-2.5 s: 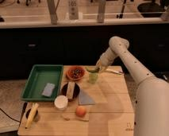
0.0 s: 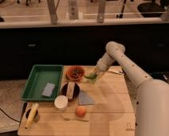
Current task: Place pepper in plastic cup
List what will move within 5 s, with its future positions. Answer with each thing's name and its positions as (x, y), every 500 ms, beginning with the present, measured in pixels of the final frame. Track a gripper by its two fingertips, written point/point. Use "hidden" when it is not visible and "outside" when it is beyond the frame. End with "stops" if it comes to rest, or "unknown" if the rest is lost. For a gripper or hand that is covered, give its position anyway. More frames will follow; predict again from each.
green chili pepper: (91, 77) (90, 79) (89, 82) (88, 84) (87, 86) (86, 88) (87, 87) (86, 83) (88, 80) (89, 77) (90, 77)
robot's right gripper: (96, 79)/(94, 76) (95, 81)/(93, 79) (94, 83)/(92, 81) (93, 85)/(91, 83) (92, 87)/(90, 86) (91, 88)/(90, 87) (92, 88)/(90, 87) (91, 83)/(90, 82) (92, 79)/(91, 78) (96, 81)/(90, 74) (100, 81)/(91, 69)

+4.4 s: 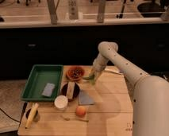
robot's right gripper: (96, 81)/(90, 75) (100, 82)/(90, 70) (101, 80)/(91, 68) (102, 80)/(92, 68) stops

